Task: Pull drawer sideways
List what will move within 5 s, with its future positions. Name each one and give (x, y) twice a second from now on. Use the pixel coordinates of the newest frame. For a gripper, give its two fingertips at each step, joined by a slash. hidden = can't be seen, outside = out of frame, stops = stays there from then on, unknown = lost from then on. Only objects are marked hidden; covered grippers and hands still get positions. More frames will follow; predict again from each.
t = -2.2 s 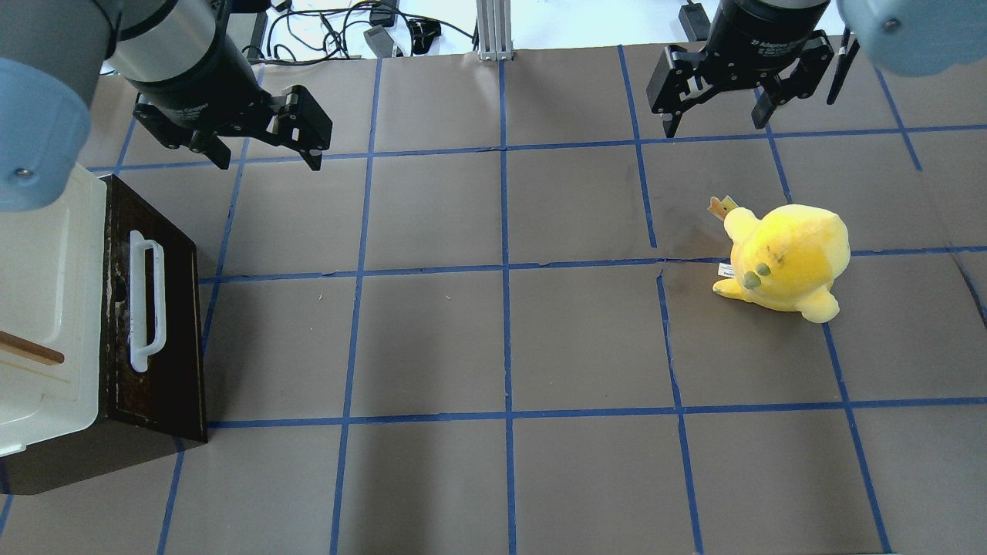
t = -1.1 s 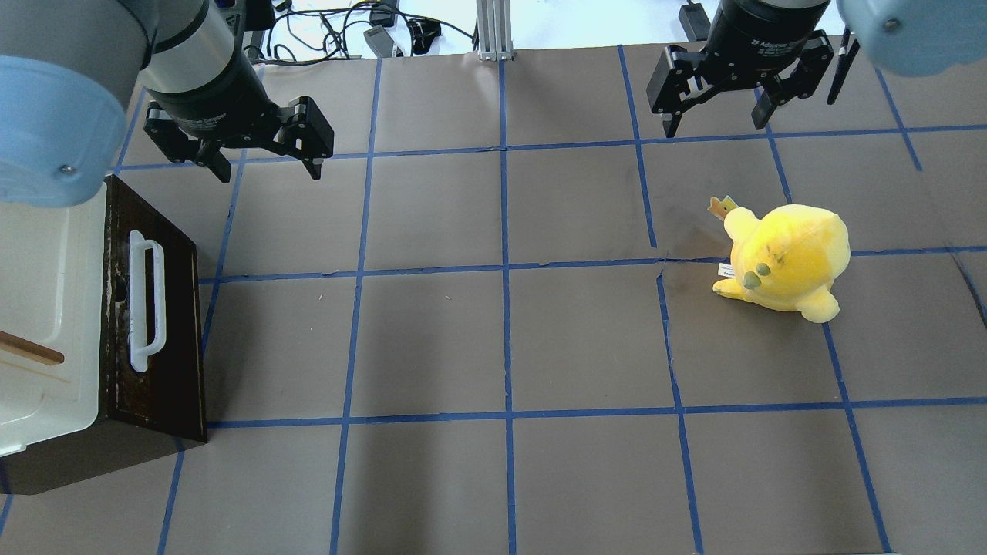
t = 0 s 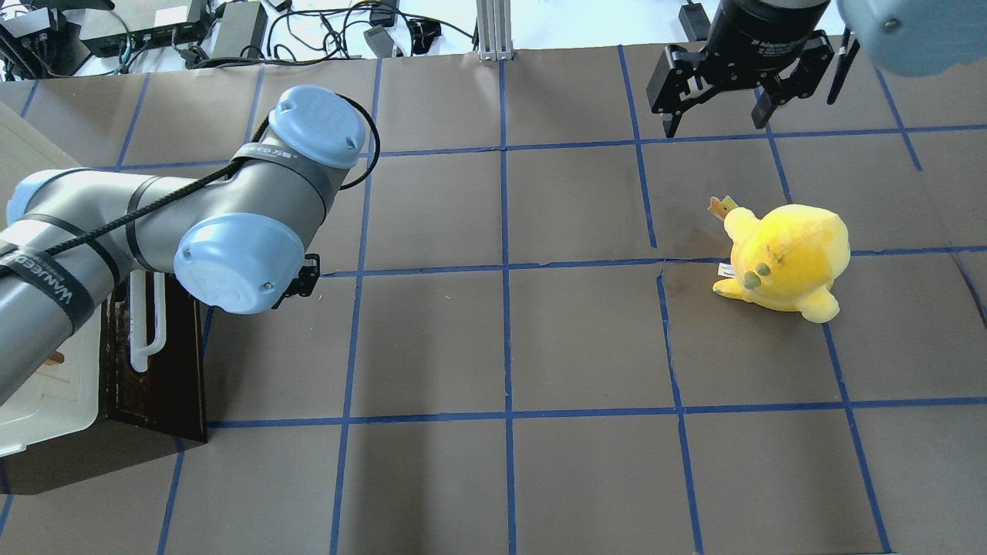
robot's left gripper: (198, 294)/(272, 302) (167, 283)/(234, 304) (136, 269)/(196, 299) (137, 270)/(193, 302) (132, 277)/(187, 307) (128, 282)/(181, 311) (130, 285)/(177, 311) (132, 288)/(173, 310) stops

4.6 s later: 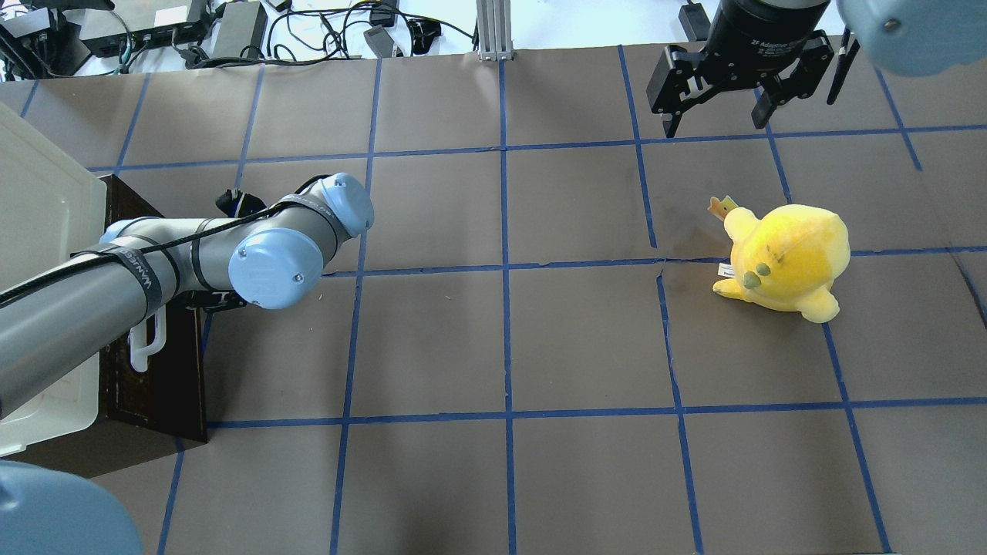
dark wooden drawer with white handle: (74, 316) (74, 316) (74, 316) (74, 316) (76, 315) (80, 314) (83, 313) (94, 309) (105, 305) stops
robot's left gripper: (135, 291)/(168, 308) (137, 292)/(165, 308) (140, 295)/(161, 306) (142, 296)/(158, 304) (143, 296)/(157, 303) (148, 297)/(161, 304) (153, 293)/(166, 300) (167, 282)/(180, 290) (179, 276)/(192, 283) stops

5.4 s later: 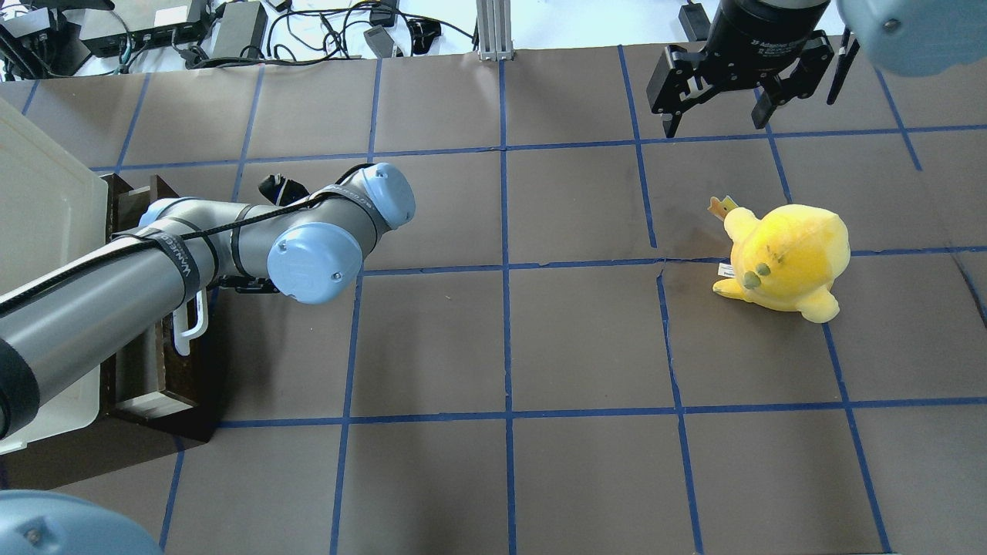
dark wooden drawer with white handle: (114, 305) (123, 303) (137, 302) (147, 301) (153, 299) stops
robot's left gripper: (188, 279)/(200, 286) (194, 275)/(207, 283) (208, 275)/(220, 283) (220, 274)/(232, 281) (225, 270)/(237, 278) (230, 270)/(242, 277) (225, 267)/(250, 282) (231, 256)/(287, 283) (279, 238)/(348, 254) (277, 206)/(357, 209) (245, 172)/(326, 161)

